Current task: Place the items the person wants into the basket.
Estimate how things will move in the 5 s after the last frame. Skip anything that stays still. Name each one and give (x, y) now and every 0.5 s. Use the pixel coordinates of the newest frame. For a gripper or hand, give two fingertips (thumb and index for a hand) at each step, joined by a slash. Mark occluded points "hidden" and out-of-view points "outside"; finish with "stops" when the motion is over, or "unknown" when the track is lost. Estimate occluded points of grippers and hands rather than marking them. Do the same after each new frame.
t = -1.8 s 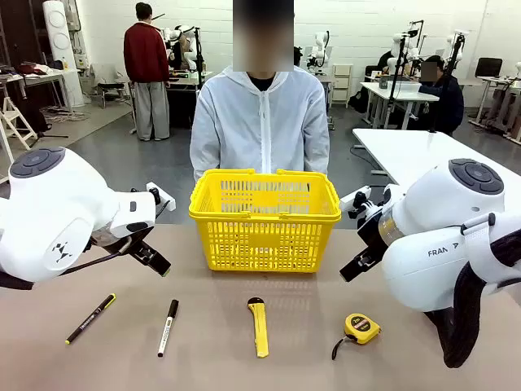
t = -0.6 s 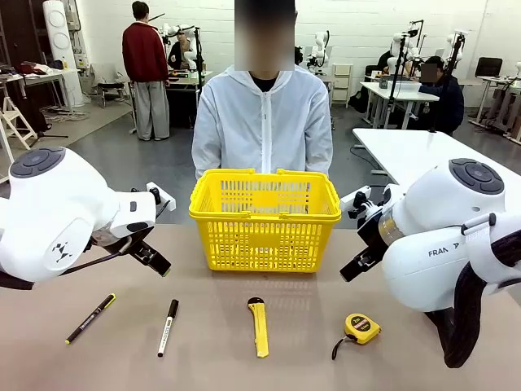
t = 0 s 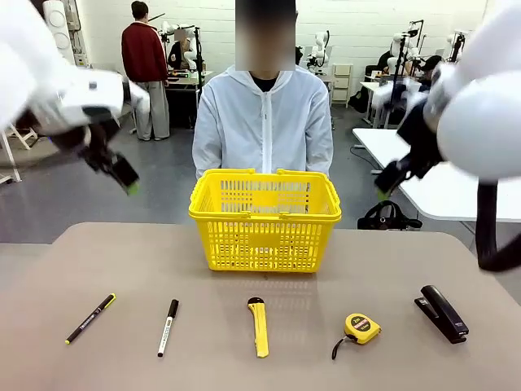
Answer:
hand on the right: outside outside outside outside outside (333, 169)/(345, 181) (365, 197)/(379, 212) (407, 234)/(423, 251) (403, 228)/(419, 244) (398, 222)/(416, 237) (397, 220)/(414, 234)
robot's left gripper: (133, 188)/(102, 166) (134, 157)/(102, 134) (66, 125)/(53, 121) outside outside stops
robot's right gripper: (416, 174)/(381, 192) (415, 152)/(379, 170) (475, 138)/(466, 140) outside outside outside outside outside outside outside/(487, 265) (516, 298)/(474, 289)

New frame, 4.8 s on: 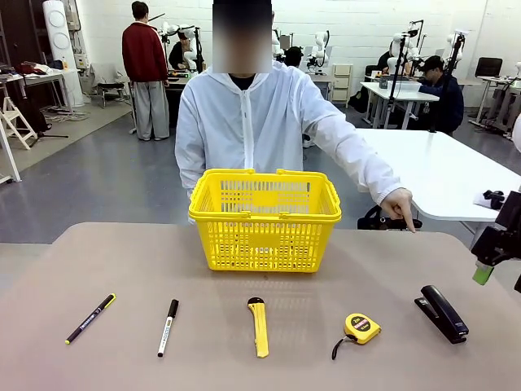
black stapler: (442, 314) (442, 314) (442, 314) (442, 314) (442, 314) (443, 314) (446, 310) (444, 279) (418, 172) (399, 155) (367, 154)
hand on the right: (396, 218)/(414, 232) (398, 223)/(414, 237) (399, 227)/(415, 242) (398, 229)/(414, 245) (399, 228)/(415, 244) (399, 228)/(415, 243) (396, 225)/(410, 238) (393, 222)/(404, 231) outside outside outside
robot's right gripper: outside/(482, 282) (498, 304)/(458, 300) (471, 289)/(435, 290) (467, 292)/(434, 296) (465, 301)/(433, 306) (447, 315)/(445, 316) (449, 315)/(445, 316) (453, 291)/(442, 292) (416, 164)/(404, 163) (405, 156)/(393, 154) (393, 155)/(382, 154)

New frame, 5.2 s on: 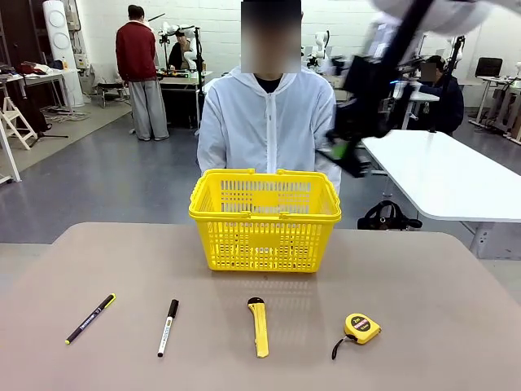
black stapler: (344, 155) (299, 176) (278, 197) (275, 222) (274, 246) stops
robot's right gripper: (341, 158)/(332, 158) (287, 181)/(282, 184) (280, 199)/(276, 203) (281, 205)/(273, 216) (283, 199)/(274, 211) (290, 186)/(278, 198) (417, 106)/(390, 120) outside/(490, 126) outside outside outside

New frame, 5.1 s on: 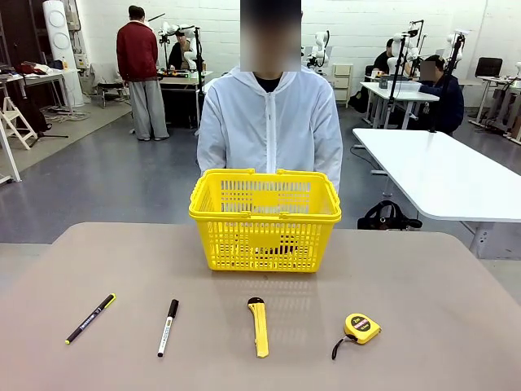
hand on the left: outside outside outside (188, 189)/(180, 197) (139, 216)/(129, 233) (111, 231)/(101, 252) (107, 227)/(97, 248) (112, 227)/(103, 247) (122, 227)/(113, 247) (127, 224)/(118, 244) (132, 222)/(123, 242)
robot's left gripper: outside outside outside outside outside outside outside (65, 235)/(37, 218) (72, 269)/(38, 253) (74, 270)/(41, 255) (89, 290)/(58, 273)

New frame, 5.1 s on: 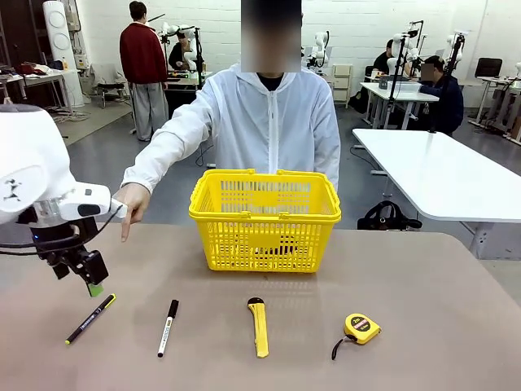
black highlighter pen with yellow ends: (91, 319) (91, 319) (91, 319) (92, 319) (94, 320) (96, 320) (66, 260) (68, 202) (116, 184) (164, 167) (229, 185)
hand on the left: (133, 222)/(124, 241) (133, 222)/(125, 241) (141, 221)/(133, 234) (156, 217)/(147, 219) outside outside outside outside outside outside outside
robot's left gripper: (94, 293)/(64, 277) (107, 315)/(79, 299) (107, 326)/(82, 312) (107, 324)/(89, 314) (100, 323)/(96, 320) (99, 322)/(96, 320) (58, 250)/(55, 248) (56, 214)/(52, 212) (55, 212)/(51, 210) (165, 171)/(163, 168) (243, 186)/(242, 183)

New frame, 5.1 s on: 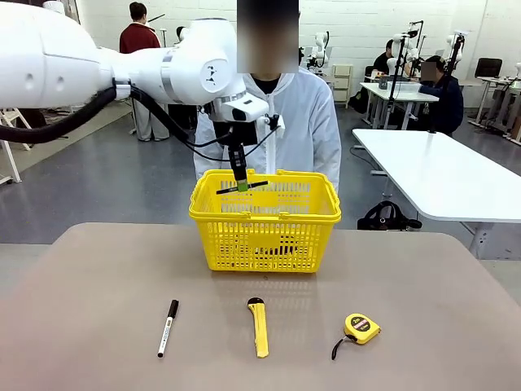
black highlighter pen with yellow ends: (242, 188) (245, 230) (246, 260) stops
robot's left gripper: (244, 191)/(244, 188) (240, 202)/(240, 197) (239, 202)/(239, 191) (238, 201)/(239, 185) (236, 193)/(236, 177) (154, 135)/(148, 118) outside outside (35, 152)/(25, 129) (43, 145)/(32, 122) (43, 145)/(33, 122)

